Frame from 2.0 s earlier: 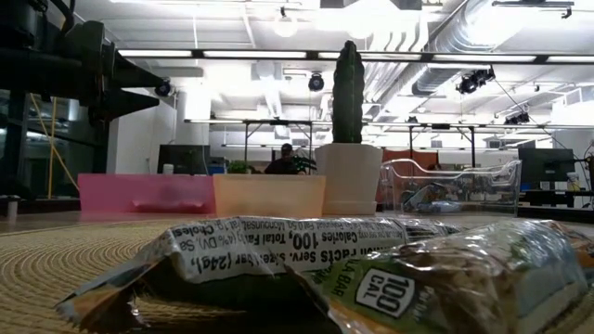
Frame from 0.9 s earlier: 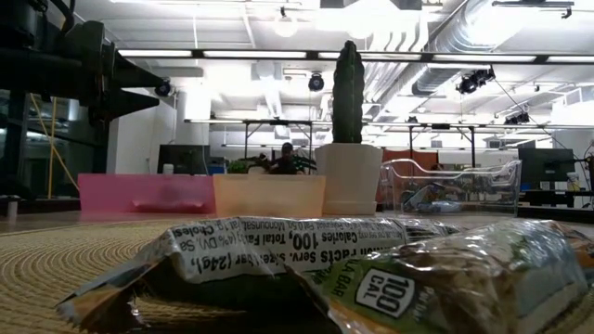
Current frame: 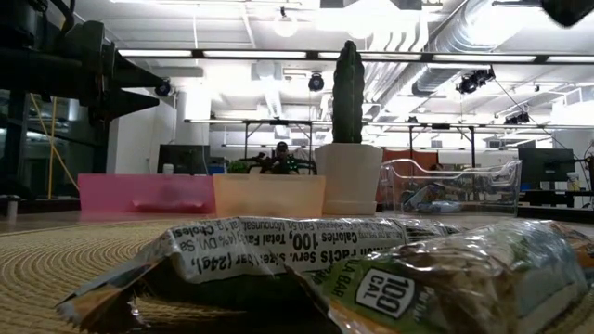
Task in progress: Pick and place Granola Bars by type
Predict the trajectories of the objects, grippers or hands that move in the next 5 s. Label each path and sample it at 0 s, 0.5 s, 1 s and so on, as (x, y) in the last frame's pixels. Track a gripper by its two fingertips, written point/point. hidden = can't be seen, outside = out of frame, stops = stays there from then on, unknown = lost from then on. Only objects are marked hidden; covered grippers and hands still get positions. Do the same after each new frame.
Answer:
dark-wrapped granola bar: hidden (483, 66) (461, 73) (446, 98) (430, 149) (433, 173) (423, 188) (435, 194) stops
robot's right gripper: outside (497, 73)/(495, 78) (461, 78)/(465, 83) (445, 102)/(450, 105) (431, 152)/(436, 155) (436, 171)/(442, 174) (428, 167)/(437, 172) (405, 132)/(414, 141) (413, 27)/(414, 40) outside outside

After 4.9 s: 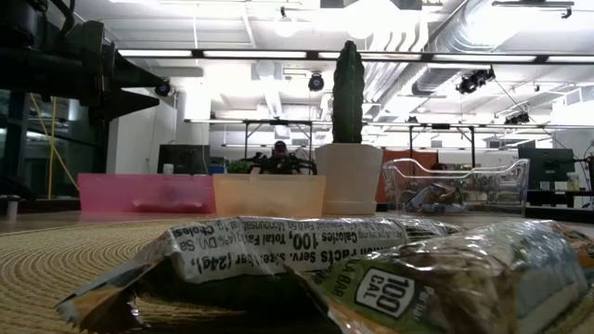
green-wrapped granola bar: (455, 280) (455, 280) (455, 280) (455, 280) (455, 280) (455, 280) (455, 280) (455, 280) (457, 279) (462, 278) (469, 255)
green and white granola bar: (269, 265) (269, 265) (269, 265) (269, 265) (269, 265) (269, 265) (269, 265) (269, 265) (272, 265) (279, 265) (296, 268)
robot's right gripper: outside outside outside outside outside/(511, 105) outside/(486, 146) outside/(480, 215) outside/(474, 238) outside/(475, 256) outside/(503, 276) (592, 280)/(520, 268)

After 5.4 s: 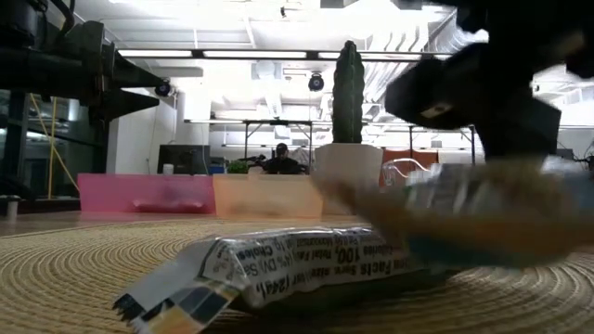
green-wrapped granola bar: (469, 213) (450, 9) hidden hidden (232, 6) (247, 59) (254, 105) (265, 136) (264, 183) (260, 209) (260, 209)
robot's right gripper: outside/(537, 232) outside/(471, 25) outside outside outside (235, 75)/(244, 86) (245, 120)/(252, 129) (259, 139)/(266, 146) (263, 147)/(275, 157) (243, 134)/(261, 150) (194, 35)/(203, 62)

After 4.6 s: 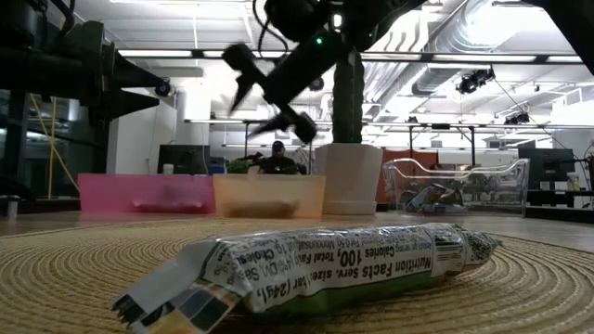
robot's right gripper: (230, 118)/(247, 136) outside/(202, 28) outside outside outside (467, 45)/(362, 98) (497, 206)/(391, 203) (462, 220)/(363, 208) (468, 231)/(362, 215) (477, 284)/(361, 253) (477, 321)/(365, 281)

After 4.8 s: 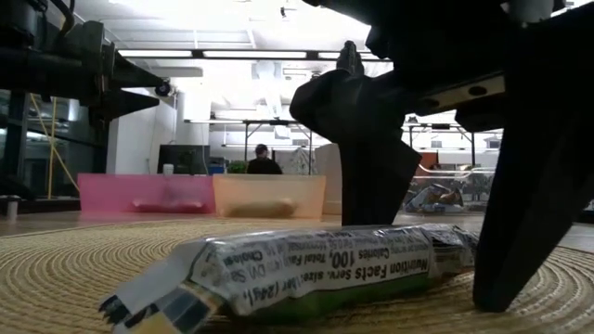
green and white granola bar: (296, 275) (301, 258) (306, 242) (311, 225) (290, 143) (269, 75) (251, 67) hidden hidden hidden hidden
robot's right gripper: (489, 323)/(366, 281) (461, 318)/(380, 288) (453, 301)/(398, 283) (465, 293)/(409, 279) (410, 172)/(367, 178) (391, 160)/(354, 166) (354, 110)/(325, 130) outside outside outside outside

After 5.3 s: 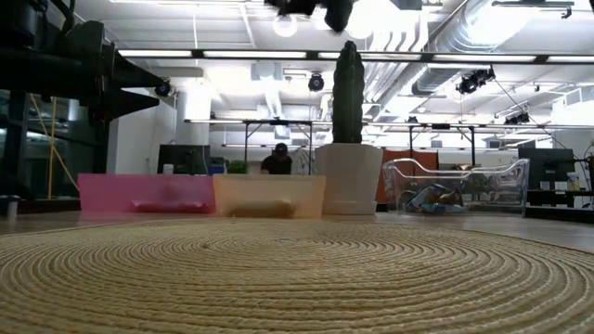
green and white granola bar: (291, 5) (288, 58) (286, 111) (283, 158) (277, 179) (272, 199) stops
robot's right gripper: (269, 3)/(278, 11) (261, 90)/(269, 97) (266, 148)/(275, 154) (275, 160)/(285, 165) (274, 161)/(289, 169) (248, 143)/(270, 158) (183, 22)/(187, 49) outside outside outside outside

